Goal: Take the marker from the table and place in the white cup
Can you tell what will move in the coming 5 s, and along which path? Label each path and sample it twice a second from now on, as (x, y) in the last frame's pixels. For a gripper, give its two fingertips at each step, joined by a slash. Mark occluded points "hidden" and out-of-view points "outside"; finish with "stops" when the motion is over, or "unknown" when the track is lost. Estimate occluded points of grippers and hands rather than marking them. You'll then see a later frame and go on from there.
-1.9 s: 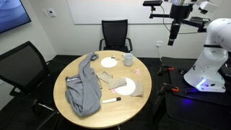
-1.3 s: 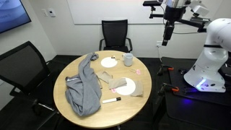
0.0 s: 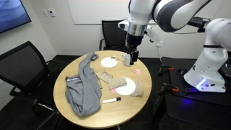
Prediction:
white marker with black cap: (112, 100) (112, 100) (112, 100) (112, 100) (112, 100) (112, 100) (112, 100) (112, 100) (112, 100) (111, 100) (110, 94)
gripper: (128, 54)/(131, 64) (119, 63)/(121, 73) (113, 73)/(114, 84) (109, 84)/(110, 94) (109, 88)/(110, 99) (108, 90)/(109, 101) (109, 92)/(109, 103) (110, 93)/(110, 102) (111, 95)/(112, 102) (111, 99)/(112, 102) (109, 95)/(108, 97)

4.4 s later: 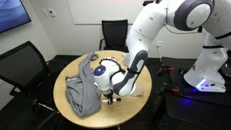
white marker with black cap: (112, 100) (110, 97) (110, 82) (118, 61) (118, 56) (119, 52) (119, 48) hidden hidden hidden hidden
gripper: (111, 99)/(112, 102) (109, 97)/(109, 99) (110, 82)/(109, 84) (117, 62)/(116, 64) (121, 54)/(120, 56) (121, 54)/(119, 56) (119, 46)/(117, 48) (119, 38)/(117, 39) (122, 35)/(120, 36) (126, 35)/(124, 35) (132, 33)/(129, 33)

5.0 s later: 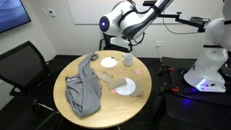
gripper: (132, 33)/(129, 33) (133, 35)/(131, 35) (133, 38)/(131, 37) (133, 41)/(131, 40) (132, 44)/(131, 44) (131, 47)/(129, 46) (129, 49)/(128, 48) (130, 51)/(128, 51) (131, 53)/(126, 52) (130, 53)/(124, 51) (128, 43)/(121, 41)

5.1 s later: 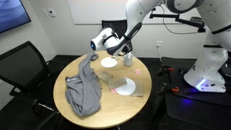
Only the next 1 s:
gripper: (129, 41)/(121, 39) (131, 31)/(123, 28) (133, 28)/(124, 25)

